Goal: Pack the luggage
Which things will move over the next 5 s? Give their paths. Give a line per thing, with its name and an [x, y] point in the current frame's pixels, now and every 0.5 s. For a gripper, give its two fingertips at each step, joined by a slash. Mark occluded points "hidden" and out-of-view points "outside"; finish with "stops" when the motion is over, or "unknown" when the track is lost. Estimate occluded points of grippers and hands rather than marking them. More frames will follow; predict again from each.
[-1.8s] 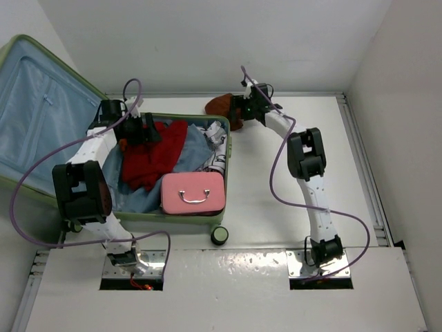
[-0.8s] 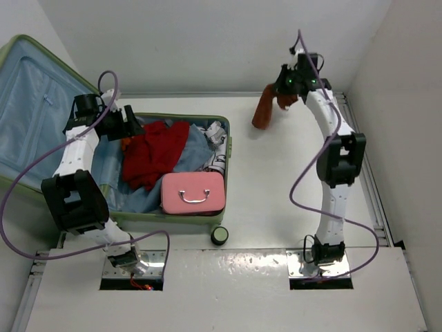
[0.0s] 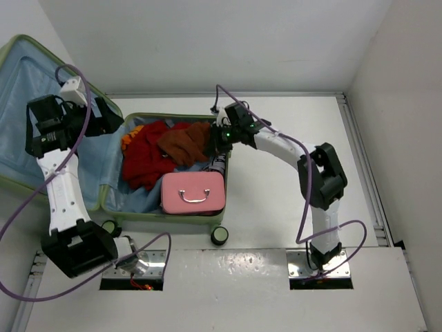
green suitcase: [110, 145] [110, 145] [110, 145] [110, 145] [121, 141] [141, 149] [162, 161] [166, 163] [166, 163] [166, 163] [174, 161]
robot's left gripper: [102, 120]/[122, 119] [58, 103]/[89, 99] outside/[25, 78] outside [57, 62]/[63, 64] [179, 53]/[192, 68] [33, 15]/[69, 10] [82, 130]/[104, 129] [85, 168]/[94, 166] [93, 176]/[97, 174] [108, 164]/[110, 163]
robot's right gripper: [204, 154]/[205, 154] [202, 148]/[214, 146] [213, 115]/[227, 108] [241, 113]/[255, 109] [256, 120]/[270, 117] [263, 128]/[277, 127] [260, 157]/[273, 156] [249, 196]/[254, 186] [246, 243]/[245, 239] [189, 235]/[188, 231] [194, 232]/[194, 230]

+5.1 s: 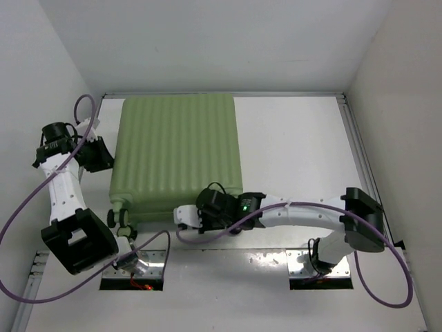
green suitcase: [177, 160] [201, 126] [206, 125] [207, 125] [207, 125] [200, 118] [196, 113] stops
robot's left gripper: [118, 165]/[120, 164] [174, 178]/[174, 179] [127, 132]/[142, 132] [105, 137]/[119, 132] [143, 164]/[152, 166] [162, 172]/[170, 180] [153, 174]/[160, 182] [161, 173]/[169, 181] [159, 165]/[167, 170] [161, 163]/[168, 167] [166, 160]/[167, 161]
robot's right gripper: [205, 219]/[205, 217] [275, 135]/[277, 134] [247, 150]/[259, 141] [225, 186]/[240, 173] [214, 192]/[224, 180] [201, 180]/[209, 176] [189, 170]/[198, 167] [186, 167]/[195, 166] stops

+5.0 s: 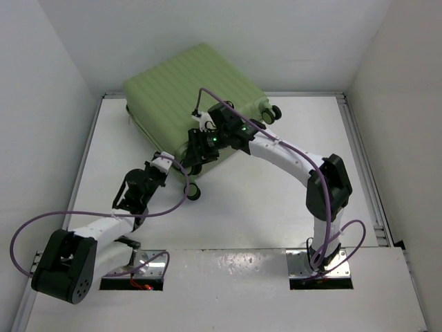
robot's left gripper: [166, 160]/[167, 161] [166, 160]/[166, 160] [166, 161]/[166, 161] [166, 160]/[168, 160] [165, 159]/[166, 160] [166, 159]/[168, 161] [168, 160]/[169, 160] [169, 165]/[169, 165] [173, 172]/[173, 172] [177, 171]/[177, 171] [175, 169]/[176, 170]

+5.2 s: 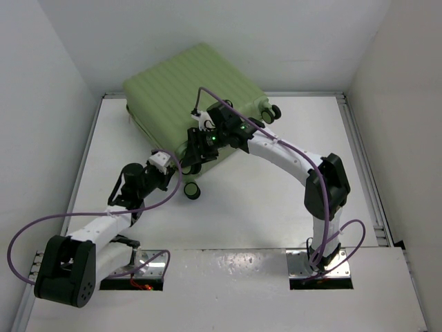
green suitcase: [195, 111] [195, 111] [194, 111] [194, 111] [194, 111] [197, 111] [195, 110] [194, 110] [188, 109] [176, 108] [175, 111]
robot's left gripper: [175, 169]/[176, 170] [176, 169]/[176, 169] [176, 170]/[176, 170] [176, 172]/[176, 172] [180, 172]/[180, 172] [182, 172]/[182, 172] [182, 172]/[182, 172] [181, 172]/[181, 172] [170, 170]/[170, 170] [143, 154]/[143, 154] [154, 168]/[154, 168]
robot's right gripper: [183, 164]/[191, 164] [183, 164]/[191, 164] [183, 164]/[191, 164] [179, 164]/[187, 164] [230, 126]/[245, 124] [264, 126]/[277, 113] [268, 118]/[278, 99] [266, 126]/[272, 118] [252, 133]/[259, 126] [228, 136]/[236, 133] [233, 127]/[241, 125]

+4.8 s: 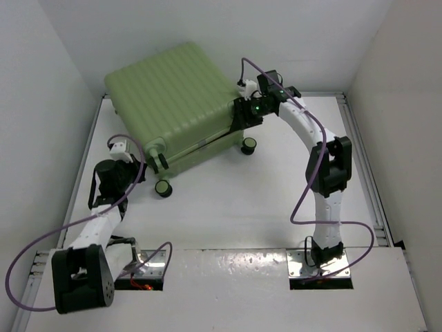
green suitcase: [176, 110] [174, 113] [173, 117] [172, 120] [173, 120] [175, 120] [176, 117] [176, 116] stops
robot's left gripper: [147, 163]/[147, 163] [158, 171]/[158, 171] [165, 183]/[165, 183] [176, 191]/[176, 191] [191, 190]/[191, 190] [196, 185]/[196, 185] [198, 176]/[198, 176] [198, 175]/[198, 175] [196, 174]/[196, 174] [193, 174]/[193, 174] [190, 173]/[190, 173]
robot's right gripper: [230, 131]/[239, 129] [234, 125]/[242, 124] [235, 123]/[243, 120] [236, 121]/[244, 119] [236, 119]/[244, 117] [240, 119]/[249, 117] [230, 135]/[243, 132] [270, 127]/[281, 119] [242, 146]/[249, 134] [260, 138]/[272, 127] [248, 133]/[256, 117]

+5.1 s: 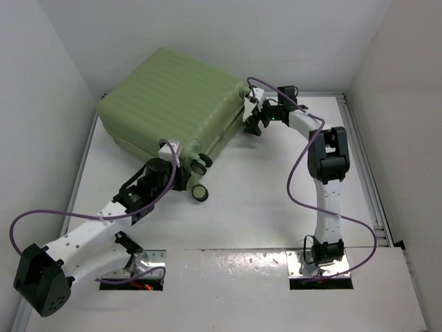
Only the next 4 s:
robot's left gripper: [189, 172]/[189, 172] [185, 169]/[185, 169] [185, 169]/[185, 169] [186, 169]/[186, 169] [186, 169]/[186, 169] [181, 173]/[181, 173] [187, 178]/[190, 178] [183, 174]/[193, 180] [161, 128]/[179, 132]
robot's right gripper: [245, 130]/[252, 113] [243, 130]/[250, 113] [264, 92]/[276, 71] [230, 101]/[237, 80] [237, 105]/[241, 90] [231, 114]/[237, 100] [229, 114]/[239, 106] [234, 135]/[242, 127] [215, 190]/[222, 181]

